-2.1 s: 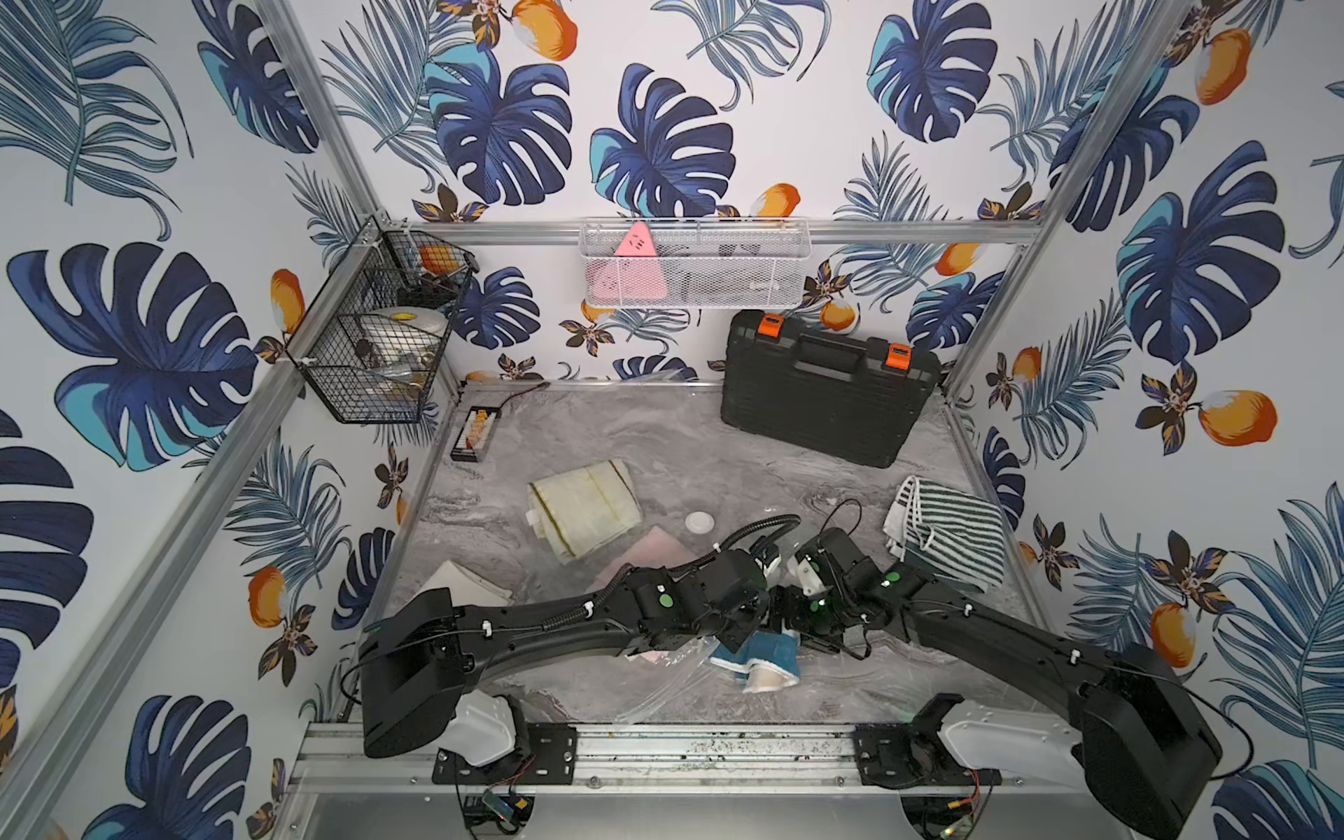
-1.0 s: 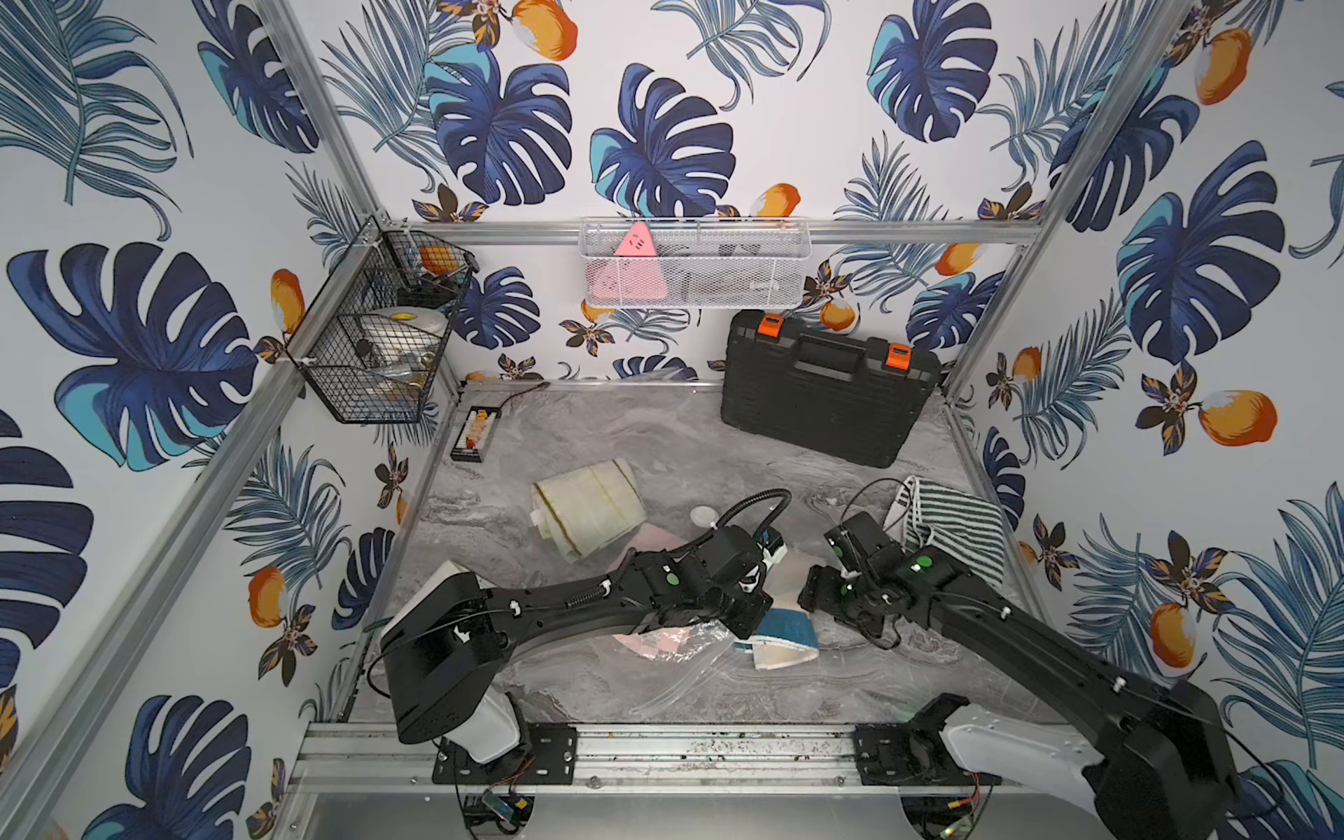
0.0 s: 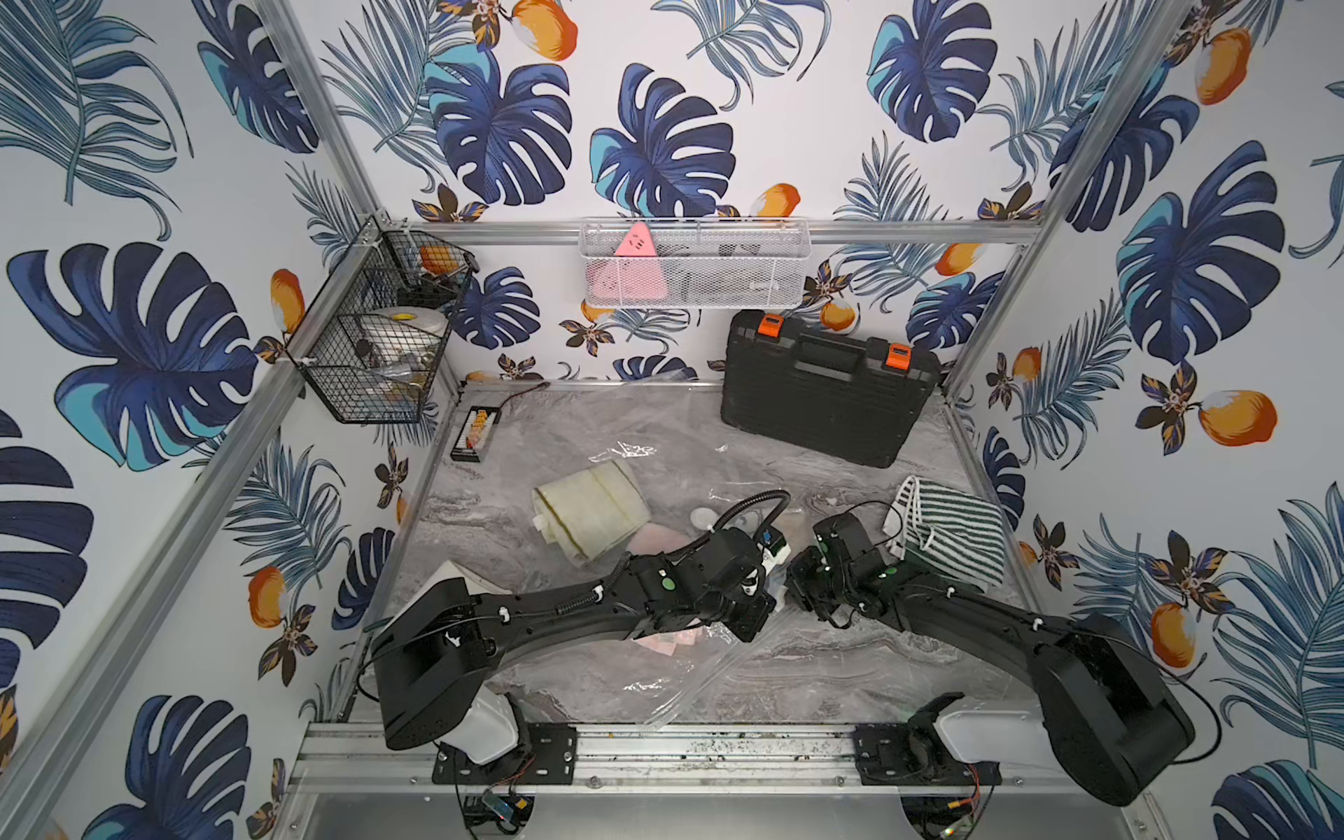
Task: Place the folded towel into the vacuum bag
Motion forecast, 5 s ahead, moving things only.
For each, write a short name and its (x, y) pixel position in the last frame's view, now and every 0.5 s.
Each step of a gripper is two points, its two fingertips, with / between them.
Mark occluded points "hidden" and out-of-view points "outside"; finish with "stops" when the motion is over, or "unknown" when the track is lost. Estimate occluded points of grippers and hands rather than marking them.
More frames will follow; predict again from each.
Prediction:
blue and beige towel: (773, 567) (754, 565) (736, 564) (734, 567) (752, 570) (757, 568) (762, 569) (770, 562) (765, 557) (758, 552) (751, 552)
pink towel: (659, 588) (650, 593) (642, 598) (641, 609) (649, 620) (655, 618) (661, 617) (652, 609) (649, 612) (657, 628) (662, 632)
robot's left gripper: (771, 608)/(772, 609) (775, 607)/(776, 608) (775, 594)/(776, 595) (751, 628)/(752, 628) (754, 564)/(755, 564) (759, 552)/(760, 552) (774, 551)/(775, 552) (770, 543)/(771, 543) (751, 541)/(752, 541) (718, 542)/(719, 542) (770, 585)/(771, 585)
robot's right gripper: (777, 578)/(782, 586) (756, 560)/(765, 571) (741, 563)/(764, 584) (730, 607)/(757, 630) (769, 591)/(796, 617) (761, 624)/(781, 642) (694, 627)/(714, 644) (675, 635)/(676, 637) (682, 641)/(683, 641) (680, 646)/(692, 646) (733, 631)/(755, 648)

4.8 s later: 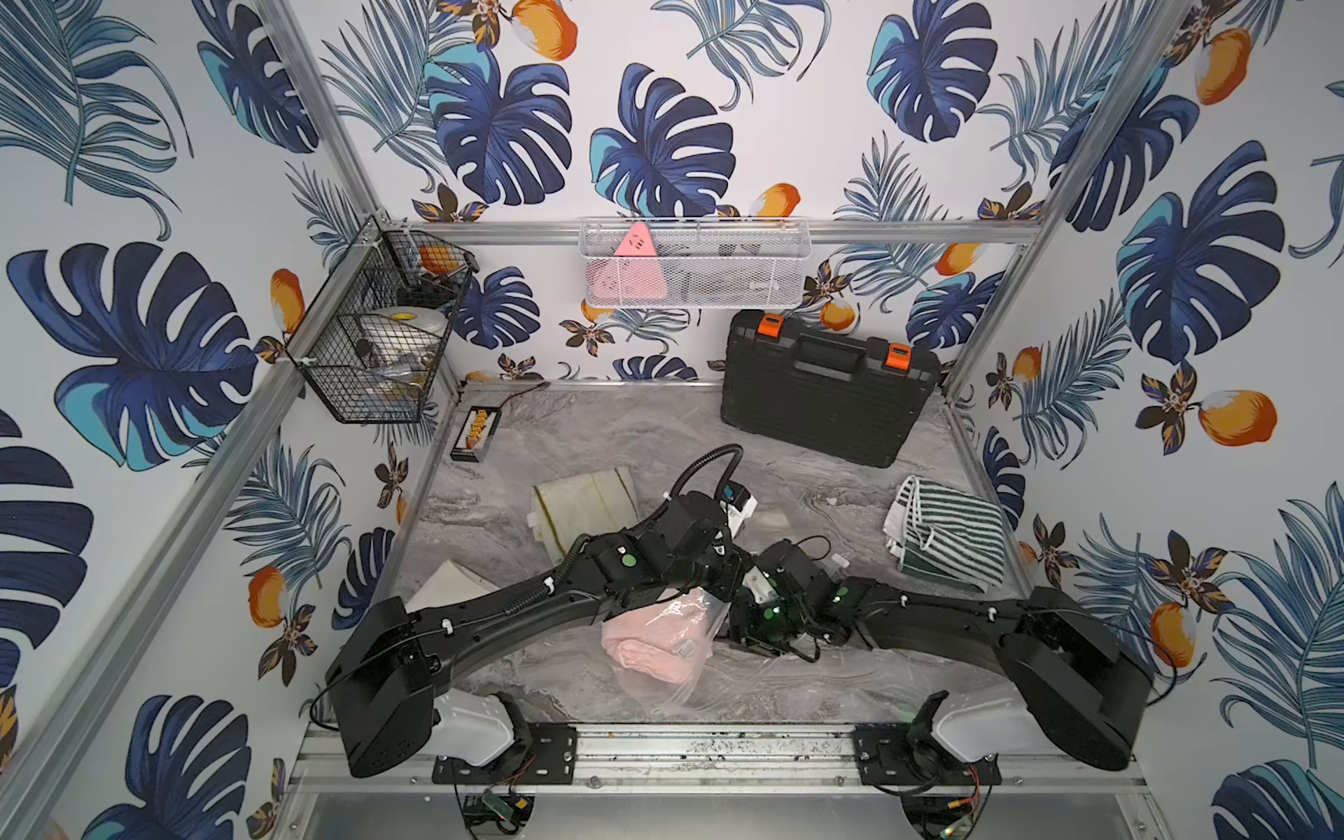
blue and beige towel: (756, 552) (743, 552) (718, 538) (699, 517) stops
pink towel: (659, 632) (666, 632) (668, 622) (659, 607) (655, 598) (651, 602) (649, 603) (651, 604) (655, 606) (657, 609) (636, 611)
robot's left gripper: (750, 562)/(751, 562) (783, 598)/(784, 599) (788, 606)/(789, 607) (784, 597)/(784, 597) (768, 591)/(769, 591) (758, 603)/(758, 603) (761, 613)/(761, 613) (752, 609)/(753, 609) (751, 590)/(751, 591) (748, 598)/(749, 599) (737, 634)/(740, 636)
robot's right gripper: (707, 637)/(728, 645) (751, 592)/(768, 612) (734, 570)/(735, 571) (707, 547)/(709, 549) (706, 532)/(719, 550) (745, 585)/(752, 592) (709, 557)/(710, 560) (734, 546)/(740, 558) (747, 591)/(765, 608) (799, 576)/(832, 593) (789, 536)/(822, 547)

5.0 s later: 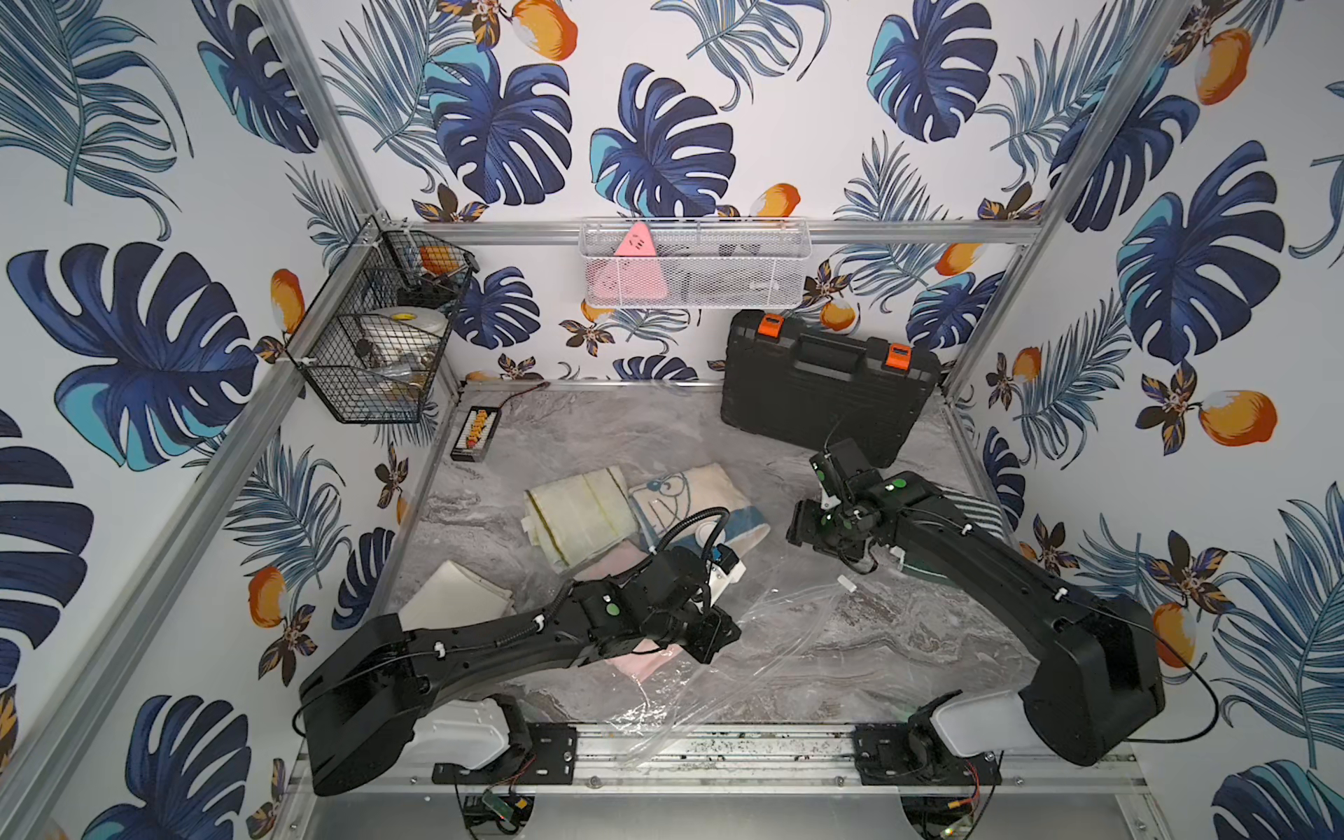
green and white striped towel: (947, 531) (947, 531) (947, 531) (949, 535) (937, 543) (866, 569) (796, 595) (740, 614) (746, 611) (743, 610) (733, 616)
robot's left gripper: (737, 634)/(740, 636) (715, 587)/(732, 595) (714, 597)/(734, 604) (694, 604)/(715, 612) (692, 593)/(714, 601) (689, 570)/(712, 578) (684, 565)/(708, 571) (660, 570)/(685, 575) (731, 602)/(752, 611) (719, 613)/(731, 617) (731, 610)/(739, 612)
robot's right gripper: (789, 536)/(822, 547) (777, 638)/(807, 649) (818, 529)/(858, 553) (892, 506)/(941, 531) (916, 544)/(932, 556) (902, 521)/(906, 525) (786, 589)/(792, 589) (695, 599)/(732, 609) (773, 584)/(804, 600) (767, 595)/(771, 598) (741, 603)/(744, 603)

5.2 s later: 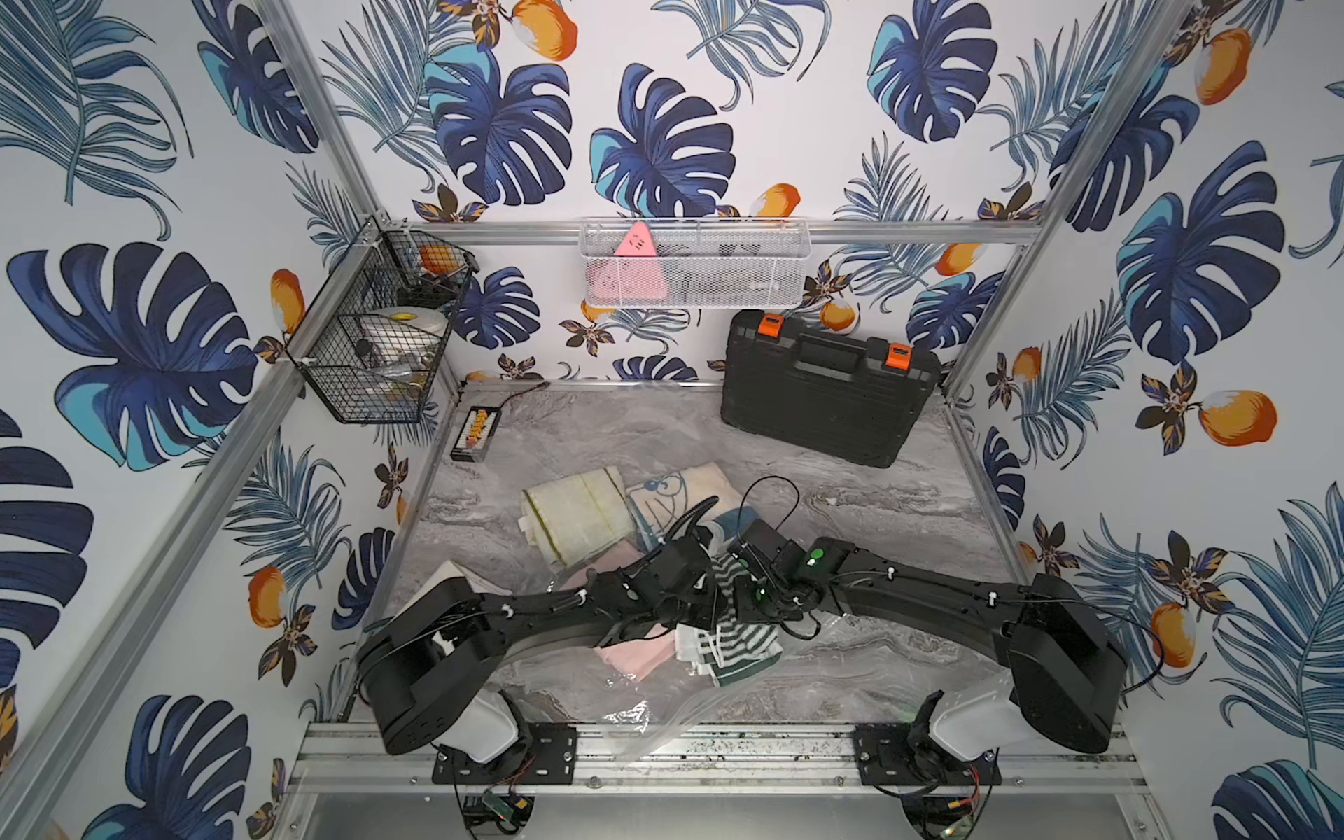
green and white striped towel: (729, 619) (720, 626) (710, 634) (729, 619) (817, 552) (817, 567) (817, 571) (815, 605) (758, 682) (752, 640) (769, 651)
robot's left gripper: (716, 601)/(726, 603) (688, 611)/(695, 612) (665, 588)/(672, 589) (638, 562)/(659, 565) (705, 653)/(732, 685) (695, 669)/(714, 700) (697, 681)/(701, 686) (694, 606)/(695, 607) (705, 599)/(706, 600) (705, 619)/(706, 620) (716, 641)/(717, 641)
robot's right gripper: (741, 611)/(744, 611) (713, 620)/(730, 617) (694, 647)/(739, 633) (721, 623)/(725, 622) (816, 568)/(825, 571) (817, 581)/(825, 585) (818, 587)/(825, 590) (818, 625)/(826, 626) (766, 695)/(775, 691) (744, 652)/(771, 640) (775, 666)/(817, 673)

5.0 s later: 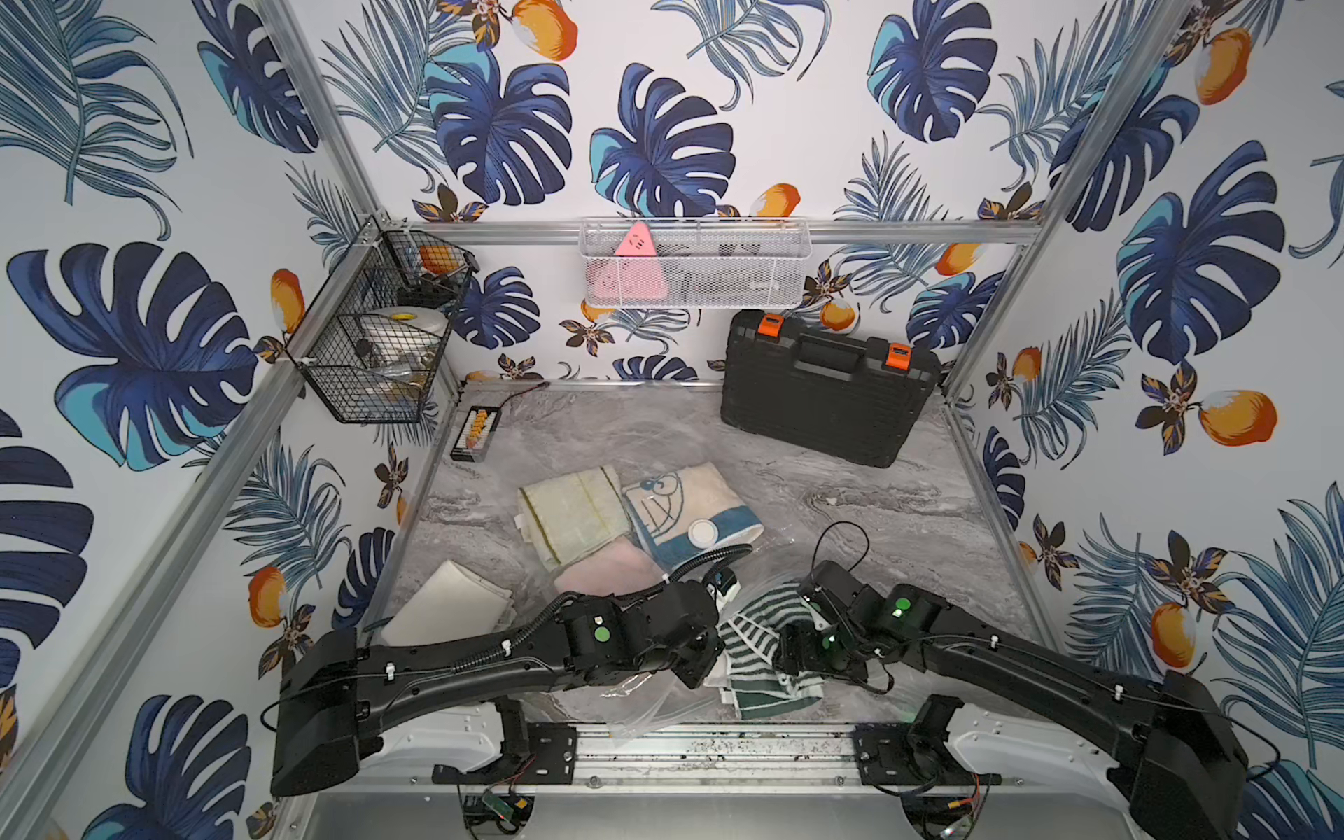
blue and beige towel: (691, 517) (693, 517) (695, 517) (697, 517) (697, 517) (696, 515) (690, 506) (684, 494) (680, 485) stops
green and white striped towel: (769, 651) (771, 653) (764, 617) (764, 615) (757, 596) (753, 580) (749, 568) (743, 554) (738, 544) stops
robot's left gripper: (716, 641)/(717, 641) (727, 637)/(729, 638) (734, 644)/(735, 645) (723, 644)/(738, 659) (754, 627)/(776, 655) (771, 628)/(772, 629) (780, 622)/(781, 623) (784, 620)/(785, 621) (778, 606)/(779, 607) (784, 614)/(785, 616) (769, 583)/(782, 595)
robot's right gripper: (775, 666)/(817, 673) (783, 662)/(817, 678) (778, 618)/(785, 620) (795, 642)/(831, 659) (781, 632)/(795, 645) (779, 595)/(783, 599) (774, 604)/(793, 629) (750, 588)/(754, 595) (738, 571)/(743, 577) (734, 564)/(744, 576) (772, 598)/(799, 619)

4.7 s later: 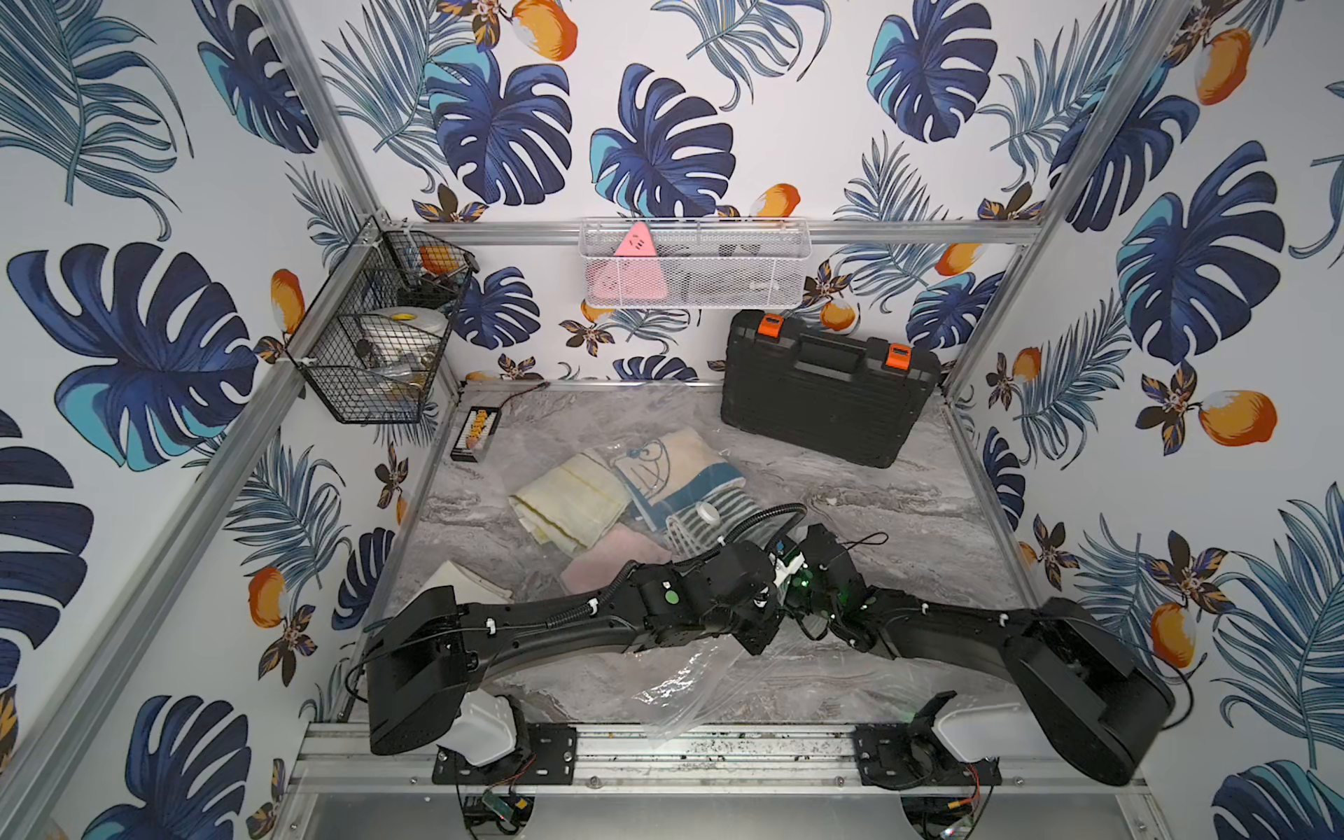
robot's left gripper: (779, 612)/(783, 616) (744, 557)/(759, 566) (721, 578)/(738, 585) (681, 610)/(698, 615) (642, 602)/(662, 605) (620, 624)/(642, 626) (615, 597)/(637, 597) (580, 557)/(612, 553) (485, 601)/(528, 575) (495, 624)/(525, 598) (494, 623)/(497, 620)
robot's right gripper: (742, 563)/(760, 582) (799, 596)/(831, 618) (791, 541)/(832, 551) (749, 583)/(776, 587) (775, 528)/(811, 538) (767, 551)/(793, 559) (774, 564)/(797, 573) (732, 558)/(761, 561) (690, 588)/(720, 586) (726, 574)/(756, 575) (738, 569)/(767, 572)

